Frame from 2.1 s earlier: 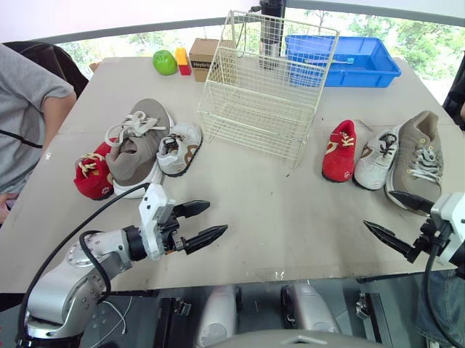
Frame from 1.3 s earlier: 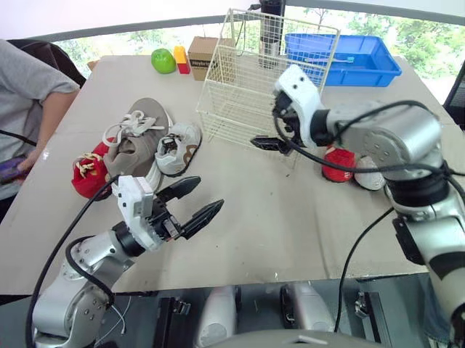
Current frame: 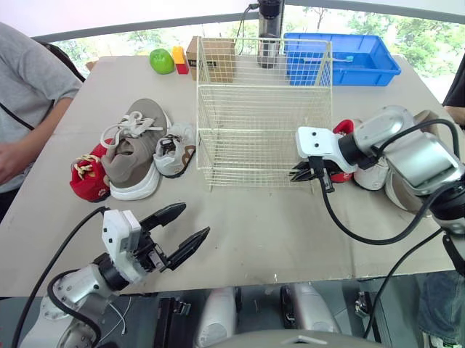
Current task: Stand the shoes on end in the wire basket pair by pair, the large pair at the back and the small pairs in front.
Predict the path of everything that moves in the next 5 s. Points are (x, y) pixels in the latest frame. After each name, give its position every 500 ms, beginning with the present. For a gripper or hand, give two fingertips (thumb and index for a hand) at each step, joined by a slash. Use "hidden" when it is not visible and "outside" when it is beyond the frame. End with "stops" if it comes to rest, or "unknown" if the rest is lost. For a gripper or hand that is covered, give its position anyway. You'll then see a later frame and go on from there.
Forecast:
cream wire basket: (264, 113) (262, 125) (262, 125) (263, 125) (266, 124) (267, 124) (266, 122) stops
large grey sneaker with white laces: (136, 149) (135, 149) (136, 149) (137, 148) (125, 113) (140, 76) (209, 69) (278, 63) (319, 59) (318, 58) (320, 18)
small red shoe: (94, 172) (93, 173) (94, 171) (95, 169) (100, 166) (103, 163) (100, 164) (97, 165) (95, 165) (95, 165) (100, 163)
left gripper: (186, 205)/(210, 228) (179, 207)/(204, 229) (138, 191)/(170, 203) (114, 177)/(141, 176) (100, 144)/(116, 139) (106, 106)/(116, 107) (159, 86)/(163, 97) (213, 65)/(210, 88) (244, 52)/(237, 81) (242, 49)/(235, 78) (182, 0)/(192, 0)
right gripper: (291, 170)/(290, 180) (291, 189)/(290, 198) (275, 164)/(277, 199) (264, 140)/(262, 188) (263, 130)/(257, 175) (276, 112)/(268, 155) (299, 74)/(292, 119) (322, 35)/(316, 83) (336, 16)/(330, 54) (334, 25)/(329, 38) (341, 0)/(338, 0)

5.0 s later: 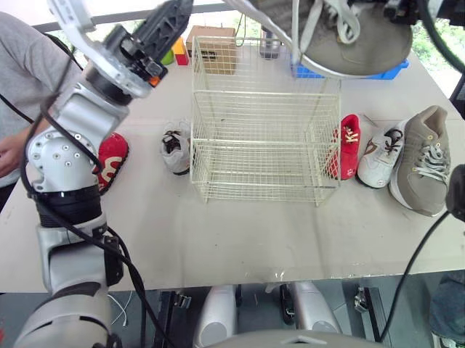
cream wire basket: (265, 120) (264, 120) (262, 120) (264, 120) (265, 120) (263, 120) (261, 120) (255, 124) (249, 128) (240, 133) (248, 132)
large grey sneaker with white laces: (320, 18) (292, 24) (285, 34) (264, 33) (245, 28) (242, 42) (238, 57) (232, 61) (226, 65) (211, 67) (216, 69)
large grey sneaker with grey laces: (421, 160) (418, 160) (417, 159) (419, 160) (420, 161) (418, 159) (415, 159) (410, 158) (405, 157) (403, 155) (409, 158)
small white shoe: (177, 147) (177, 148) (176, 148) (177, 148) (177, 147) (176, 147) (174, 148) (171, 152) (167, 155) (166, 155) (173, 152)
small white shoe: (381, 157) (380, 156) (378, 155) (379, 156) (380, 156) (379, 156) (376, 155) (371, 154) (365, 154) (364, 153) (370, 156)
small red shoe: (100, 163) (98, 164) (96, 165) (98, 164) (100, 163) (98, 165) (97, 166) (93, 170) (90, 175) (89, 175) (96, 170)
left gripper: (182, 0)/(192, 0) (238, 25)/(247, 23) (253, 32)/(262, 30) (241, 20)/(247, 19) (218, 9)/(225, 15) (219, 32)/(229, 50) (217, 58)/(224, 75) (212, 67)/(220, 86) (207, 75)/(217, 97) (186, 85)/(202, 107) (192, 95)/(202, 115)
right gripper: (341, 0)/(338, 0) (307, 0)/(303, 2) (303, 1)/(299, 8) (310, 30)/(297, 53) (335, 83)/(309, 124) (357, 117)/(329, 156) (382, 130)/(355, 167) (376, 127)/(349, 164) (369, 123)/(343, 161) (367, 125)/(341, 158) (366, 123)/(340, 155)
hand on the left: (0, 154)/(0, 178) (0, 156)/(0, 179) (0, 156)/(0, 180) (0, 155)/(0, 179) (0, 154)/(0, 178) (0, 155)/(0, 180) (1, 159)/(0, 181) (1, 167)/(0, 188) (0, 174)/(0, 196) outside outside

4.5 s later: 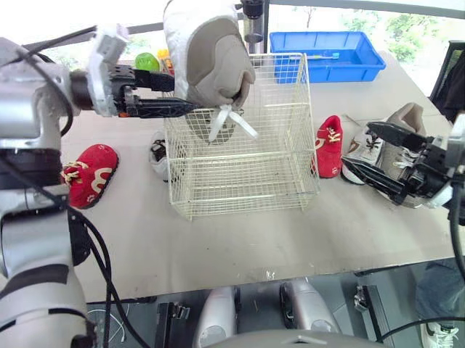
cream wire basket: (240, 133) (248, 132) (252, 132) (249, 132) (250, 132) (253, 132) (244, 133) (246, 133) (247, 133) (242, 133) (241, 134)
large grey sneaker with grey laces: (403, 155) (409, 158) (412, 160) (410, 158) (413, 159) (421, 161) (383, 67) (325, 20) (301, 25) (287, 25) (279, 40)
small white shoe: (166, 155) (173, 152) (177, 151) (174, 152) (174, 152) (177, 150) (169, 153) (171, 153) (172, 153) (167, 155) (167, 155)
small white shoe: (364, 153) (370, 156) (373, 157) (371, 155) (371, 156) (374, 156) (367, 154) (368, 155) (368, 155) (364, 153) (364, 154)
small red shoe: (89, 175) (96, 170) (99, 168) (97, 170) (97, 169) (100, 168) (91, 173) (94, 172) (94, 172) (90, 175) (89, 175)
left gripper: (186, 85)/(202, 107) (192, 95)/(202, 115) (218, 115)/(227, 139) (274, 150)/(287, 188) (289, 156)/(302, 198) (290, 158)/(299, 203) (278, 148)/(292, 187) (226, 143)/(247, 175) (198, 148)/(221, 178) (201, 153)/(223, 182) (193, 162)/(214, 190)
right gripper: (367, 125)/(341, 158) (366, 123)/(340, 155) (380, 133)/(361, 157) (419, 157)/(414, 166) (428, 156)/(425, 162) (431, 157)/(428, 163) (399, 57)/(396, 60) (345, 0)/(338, 9) (322, 1)/(313, 17) (307, 3)/(297, 21) (296, 18)/(286, 36)

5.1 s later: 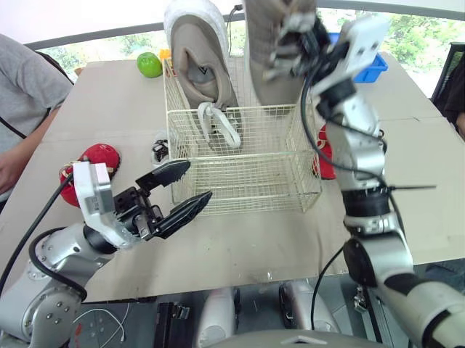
cream wire basket: (241, 134) (244, 134) (245, 134) (245, 134) (248, 135) (251, 135) (251, 135) (251, 135) (252, 134) (253, 133) (248, 133)
large grey sneaker with grey laces: (278, 43) (268, 59) (262, 71) (264, 74) (268, 74) (271, 74) (271, 74) (270, 74) (271, 72) (274, 70) (268, 71)
small white shoe: (167, 155) (169, 154) (169, 154) (168, 155) (170, 154) (168, 148) (226, 127) (298, 103) (307, 154) (308, 151) (306, 135)
small white shoe: (364, 154) (364, 154) (364, 154) (365, 155) (367, 156) (369, 157) (369, 157) (369, 157) (371, 157) (374, 157) (368, 155)
left gripper: (191, 164)/(212, 192) (187, 164)/(209, 191) (161, 159)/(184, 176) (133, 157)/(161, 158) (147, 164)/(177, 166) (160, 160)/(172, 160) (189, 135)/(196, 145) (222, 104)/(228, 128) (256, 133)/(249, 147) (254, 122)/(247, 141) (228, 86)/(234, 116)
right gripper: (294, 22)/(283, 40) (302, 56)/(282, 75) (312, 86)/(287, 113) (314, 121)/(293, 164) (309, 152)/(295, 202) (312, 151)/(298, 202) (350, 121)/(333, 165) (399, 84)/(376, 120) (374, 86)/(368, 120) (324, 126)/(312, 149) (326, 121)/(314, 135)

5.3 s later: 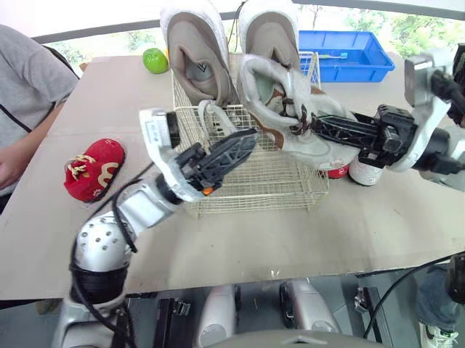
small white shoe: (296, 116) (283, 107) (248, 104) (198, 77) (201, 121) (214, 130) (220, 134) stops
small white shoe: (368, 155) (368, 155) (371, 155) (371, 155) (371, 155) (371, 155) (372, 155) (371, 155) (372, 156) (375, 150) (378, 145)
left gripper: (248, 133)/(258, 130) (270, 130)/(280, 131) (231, 128)/(240, 132) (183, 97)/(192, 105) (183, 131)/(189, 141) (174, 131)/(184, 156) (187, 125)/(198, 157) (235, 167)/(238, 204) (252, 173)/(260, 215) (255, 173)/(263, 215) (257, 174)/(266, 215)
right gripper: (323, 115)/(310, 125) (309, 110)/(296, 120) (311, 116)/(294, 159) (325, 134)/(310, 181) (326, 141)/(310, 188) (320, 139)/(304, 187) (317, 138)/(302, 181) (382, 146)/(355, 159) (382, 158)/(379, 163) (386, 149)/(382, 154) (389, 140)/(385, 145)

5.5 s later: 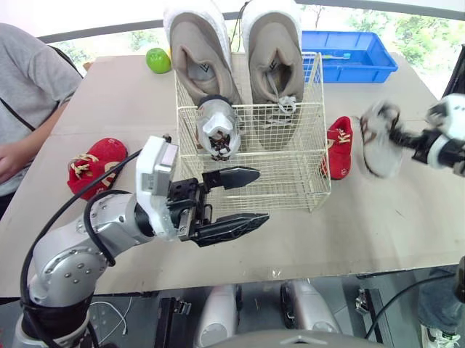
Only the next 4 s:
large grey sneaker with grey laces: (272, 71) (263, 72) stops
small white shoe: (381, 139) (349, 54) (305, 92) (280, 117) (270, 132) (270, 141) (286, 139) (294, 138) (286, 138)
small red shoe: (97, 168) (89, 173) stops
left gripper: (260, 174)/(270, 215) (255, 165)/(264, 203) (204, 168)/(215, 206) (183, 169)/(196, 204) (183, 169)/(198, 201) (185, 170)/(200, 201) (188, 173)/(202, 205) (191, 175)/(204, 208) (192, 175)/(206, 207)
right gripper: (392, 130)/(389, 136) (371, 52)/(360, 59) (325, 102)/(315, 109) (299, 122)/(286, 134) (287, 122)/(269, 143) (285, 122)/(268, 146) (301, 124)/(290, 138) (310, 125)/(297, 135) (308, 126)/(282, 137)
hand on the left: (0, 158)/(0, 183) (0, 164)/(0, 189) (0, 165)/(0, 190) (0, 165)/(0, 190) (0, 165)/(0, 190) (0, 166)/(0, 191) (0, 169)/(0, 193) stops

